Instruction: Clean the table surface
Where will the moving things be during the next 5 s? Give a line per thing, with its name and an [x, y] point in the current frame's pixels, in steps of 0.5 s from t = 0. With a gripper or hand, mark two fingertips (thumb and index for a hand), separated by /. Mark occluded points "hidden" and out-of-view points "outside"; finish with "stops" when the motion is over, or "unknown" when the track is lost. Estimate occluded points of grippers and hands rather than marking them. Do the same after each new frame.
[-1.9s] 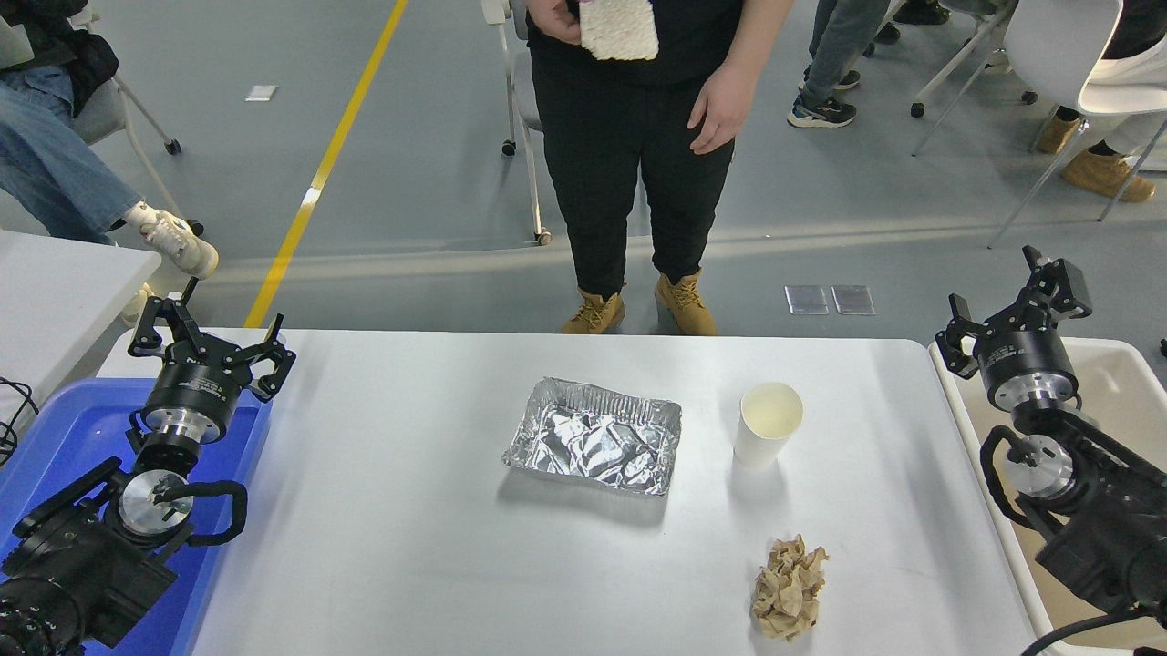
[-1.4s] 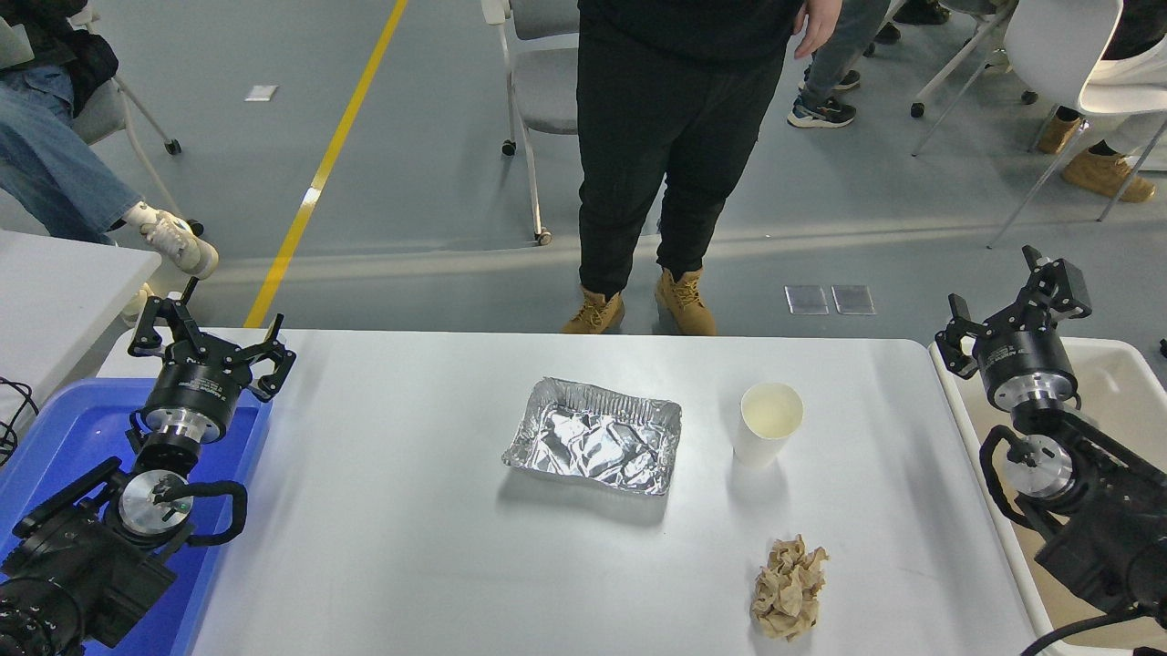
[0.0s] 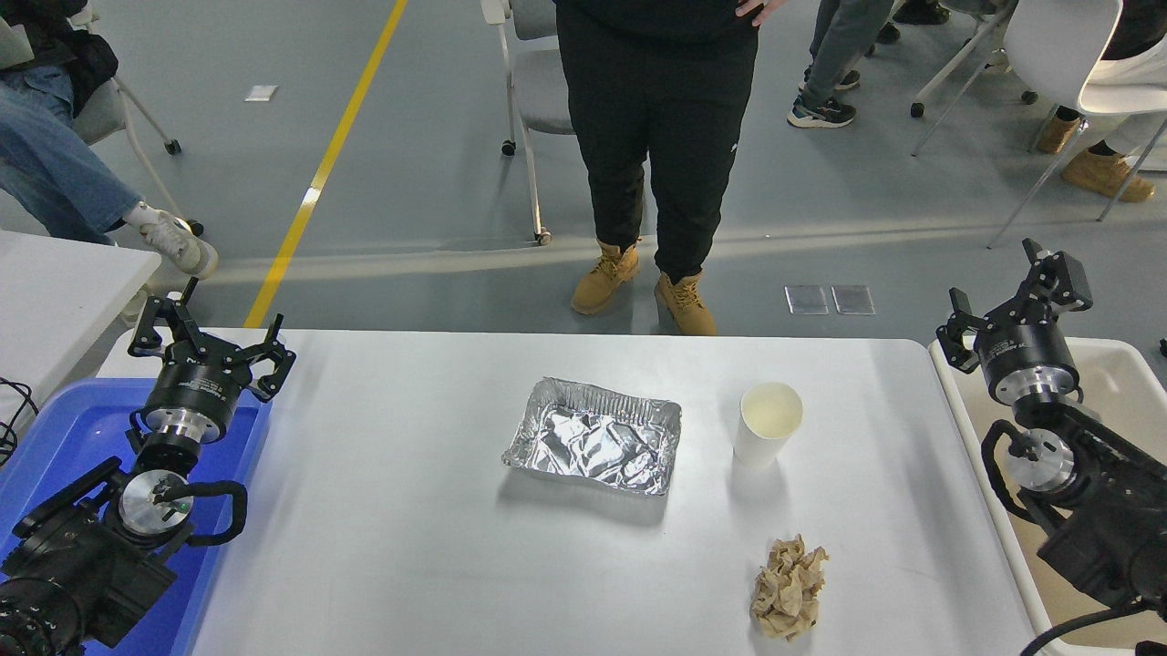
right hand: [744, 2]/[737, 13] [751, 0]/[749, 4] outside outside outside outside [786, 0]/[780, 7] stops
robot's right gripper: [1035, 235]/[965, 279] [1057, 230]/[986, 275] [1007, 205]/[962, 264] [879, 191]/[907, 243] [814, 252]/[876, 262] [732, 350]/[793, 330] [740, 380]/[797, 354] [749, 408]/[799, 385] [765, 430]/[814, 409] [784, 419]/[793, 415] [789, 420]/[789, 420]

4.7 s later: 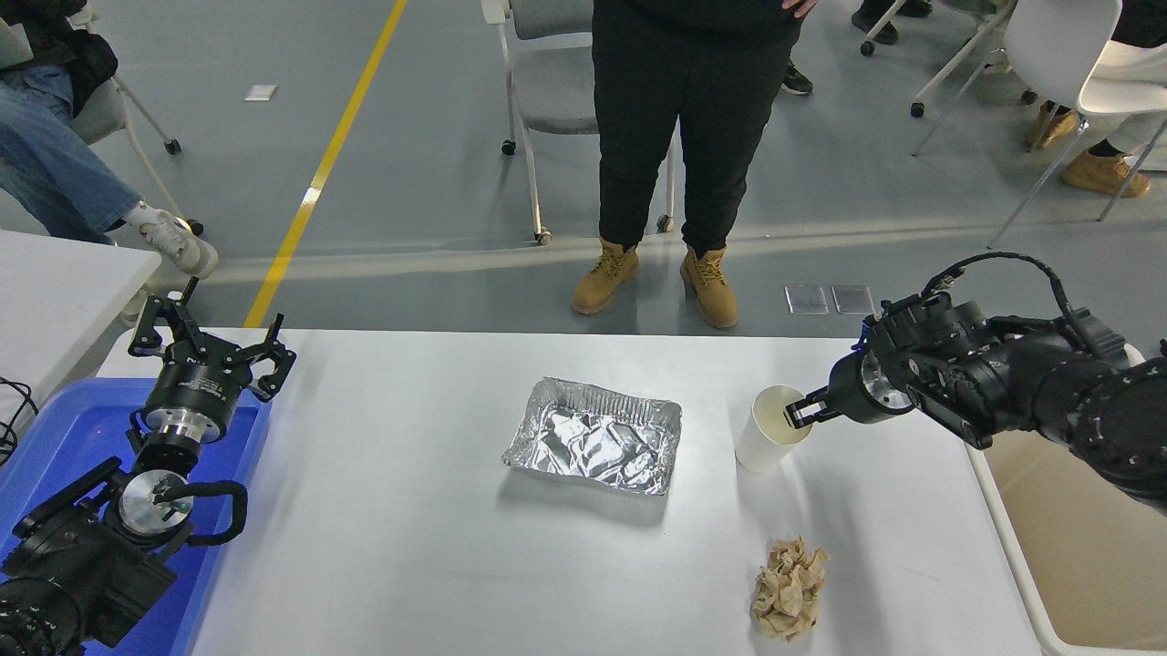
white paper cup: [773, 428] [780, 421] [755, 383] [774, 279] [844, 169] [1024, 168] [1116, 230] [1139, 308] [1152, 355] [1125, 463] [1108, 468]
robot's right gripper: [788, 418]/[788, 418] [788, 416]/[788, 416] [769, 383]/[769, 383] [763, 293]/[763, 293] [835, 187]/[835, 187] [1021, 164]/[1021, 164] [1149, 226]/[1149, 226] outside outside outside [1128, 475]/[1128, 475]

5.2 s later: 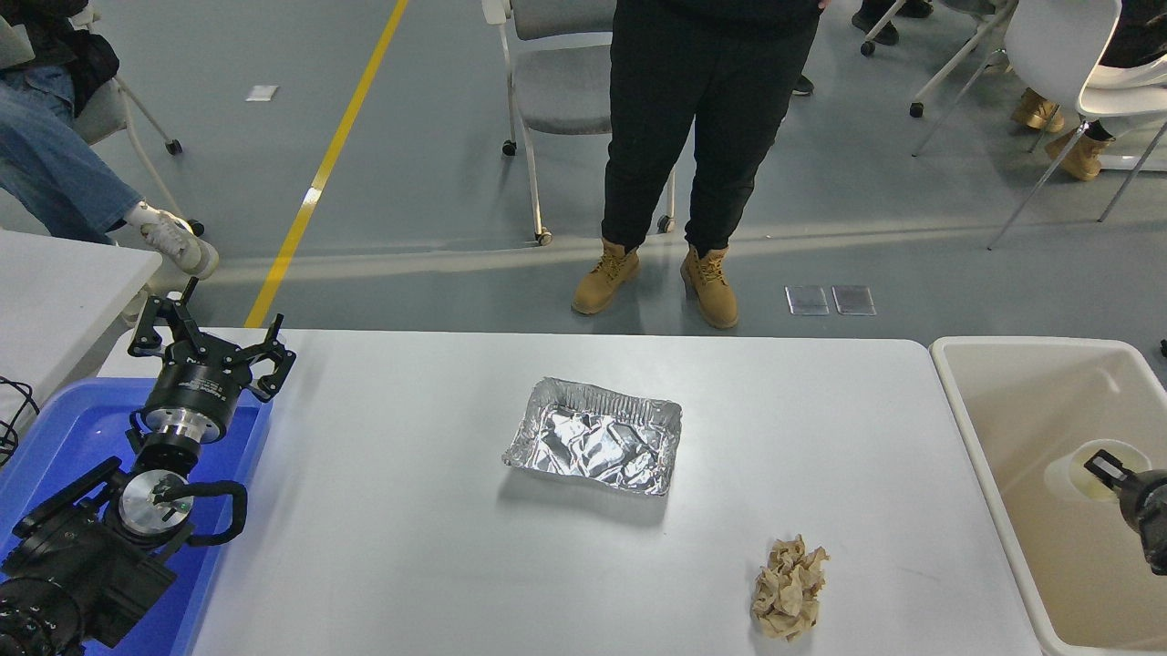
robot's right gripper: [1120, 478]/[1120, 478] [1105, 452]/[1164, 494] [1100, 455]/[1164, 501] [1102, 397]/[1160, 453] [1112, 294]/[1128, 362] [1107, 196]/[1089, 269] [1077, 93]/[1024, 169] [1029, 64]/[959, 133] [967, 143]/[899, 197] [958, 197]/[891, 245] [912, 198]/[865, 257]

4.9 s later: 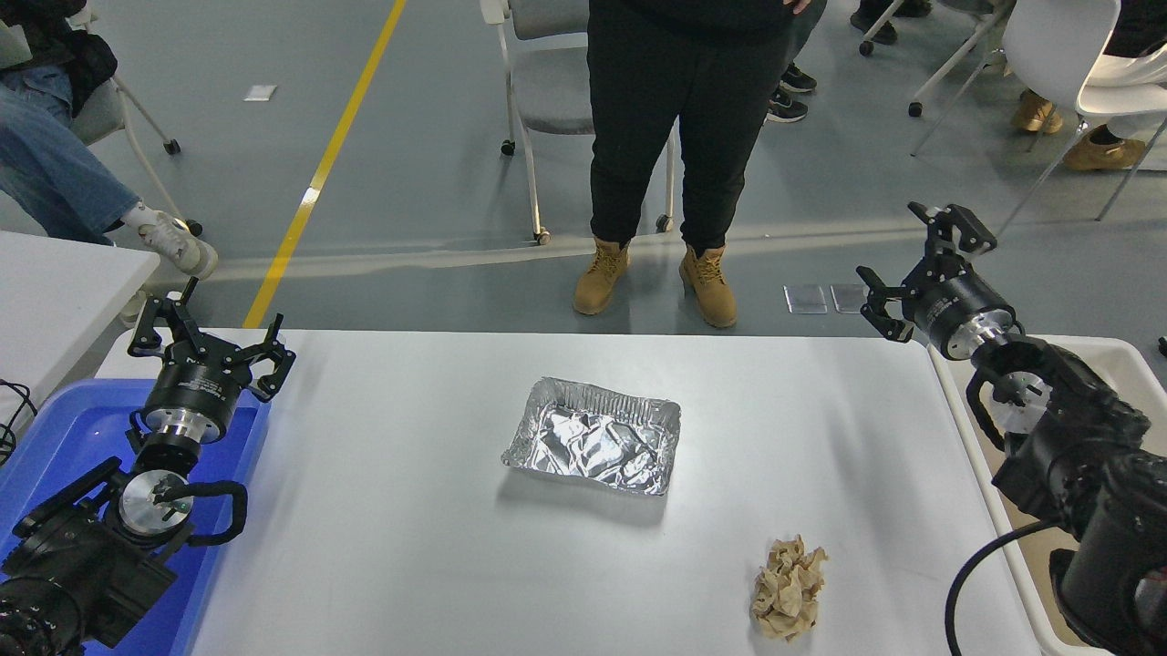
right hand: outside outside outside outside outside outside [749, 2]/[731, 20] [735, 2]/[717, 20] [755, 0]/[747, 9] [762, 0]/[754, 8] [768, 0]/[761, 8]
robot's right gripper: [931, 201]/[875, 256] [823, 207]/[835, 267] [757, 241]/[807, 275] [758, 302]/[820, 312] [753, 355]/[816, 360] [726, 349]/[786, 361] [728, 331]/[788, 345] [677, 360]/[735, 374] [688, 398]/[744, 405] [656, 433]/[713, 436] [634, 434]/[689, 440]

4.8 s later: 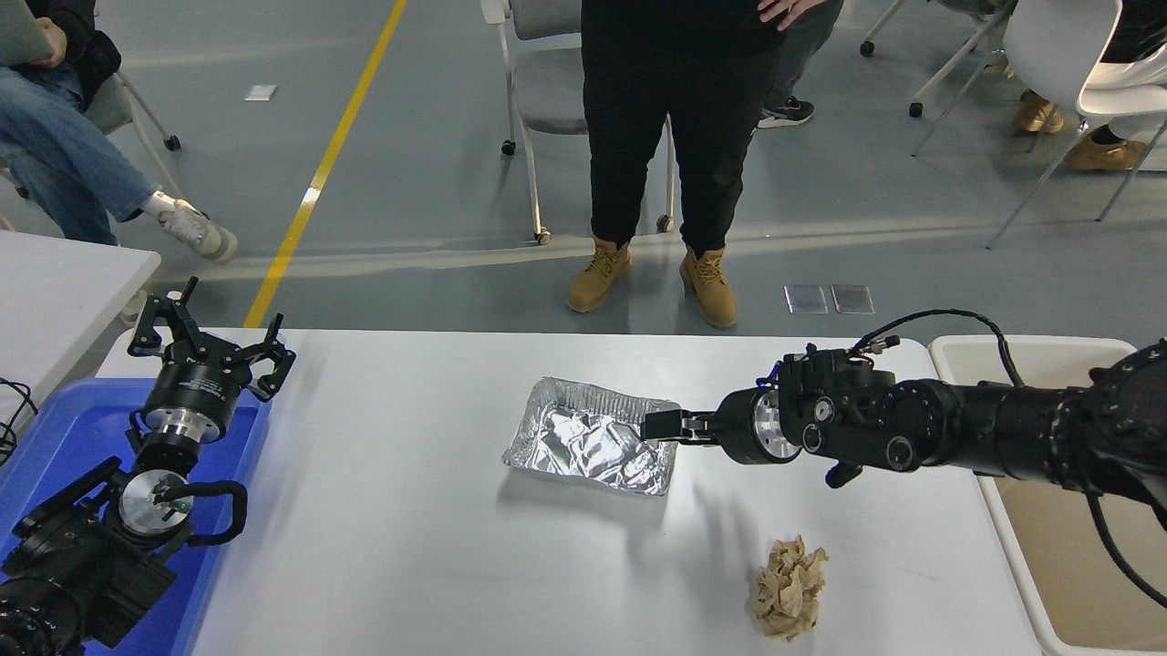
aluminum foil tray: [594, 437] [594, 437] [594, 437] [594, 437] [594, 437] [596, 439] [608, 447] [607, 436] [619, 367] [678, 260] [777, 193]
robot's right gripper: [636, 434]/[690, 439] [630, 438]/[683, 443] [635, 439]/[684, 443] [646, 447]/[696, 451] [649, 448]/[693, 452] [658, 457]/[682, 458] [670, 468]/[670, 468] [668, 462]/[668, 462] [652, 422]/[652, 422] [723, 308]/[723, 308] [802, 241]/[802, 241]

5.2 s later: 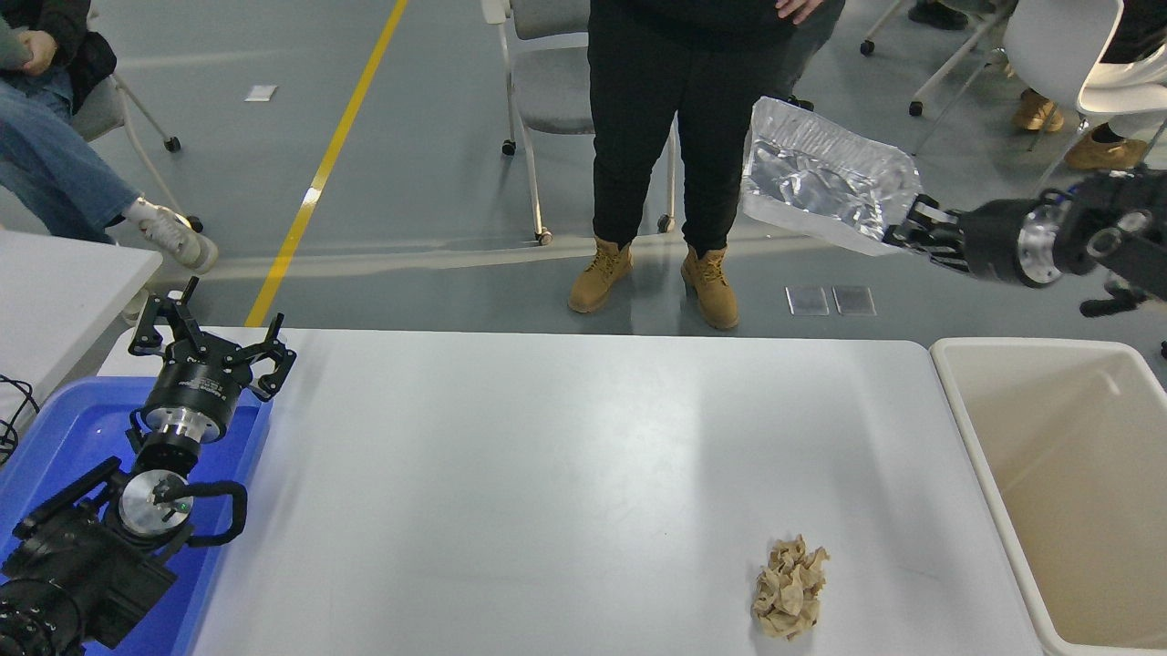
aluminum foil tray: [828, 177] [972, 216] [1087, 287] [1114, 372] [1103, 450] [1073, 495] [1050, 516] hidden hidden hidden hidden
robot's right gripper: [860, 230]/[860, 230] [1033, 269]/[1033, 269] [1161, 336]/[1161, 336] outside outside [1160, 548]/[1163, 550] [1142, 504]/outside [1136, 433]/outside outside outside/[1150, 219] [1154, 64]/[1065, 134]

